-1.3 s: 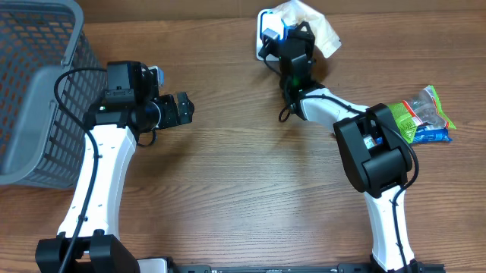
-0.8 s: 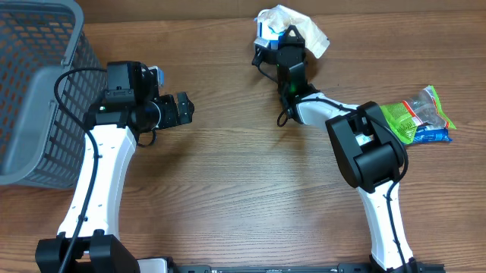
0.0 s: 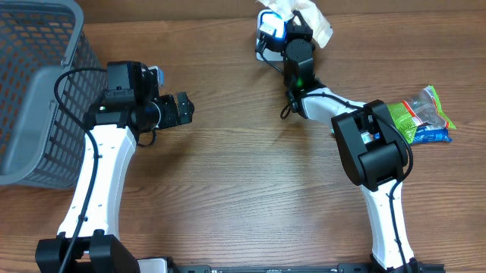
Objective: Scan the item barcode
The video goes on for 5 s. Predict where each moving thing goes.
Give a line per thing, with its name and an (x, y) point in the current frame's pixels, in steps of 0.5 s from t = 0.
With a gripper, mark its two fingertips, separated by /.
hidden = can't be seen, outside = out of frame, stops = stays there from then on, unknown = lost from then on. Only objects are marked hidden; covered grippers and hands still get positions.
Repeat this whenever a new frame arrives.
beige and clear snack pouch: (299, 17) (296, 13) (293, 9) (290, 5) (332, 117) (357, 185) stops
robot's left gripper: (155, 116)/(189, 108) (155, 116)/(189, 108) (155, 116)/(189, 108) (155, 116)/(189, 108) (155, 116)/(189, 108) (155, 116)/(189, 108) (149, 96)/(189, 101) (134, 107)/(181, 124) (144, 102)/(186, 116) (159, 108)/(194, 116) (172, 127)/(202, 130)
robot's right gripper: (297, 16)/(297, 16) (296, 17)/(296, 17) (270, 20)/(270, 20) (303, 44)/(308, 37) (379, 106)/(384, 106) (337, 101)/(362, 101) (356, 105)/(392, 102) (381, 123)/(430, 109) (372, 161)/(418, 149) (384, 135)/(436, 123) (357, 148)/(402, 136)

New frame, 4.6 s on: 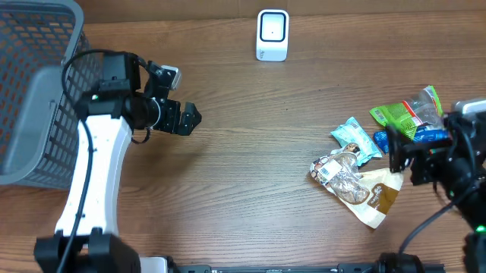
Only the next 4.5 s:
robot's left gripper: (163, 111)/(196, 118) (173, 130)/(203, 133) (175, 135)/(204, 137) (173, 135)/(202, 138) (149, 84)/(186, 93) (138, 142)/(180, 149) (139, 155)/(181, 160) stops
robot's right gripper: (387, 124)/(441, 111) (353, 153)/(397, 141) (347, 161)/(389, 148) stops

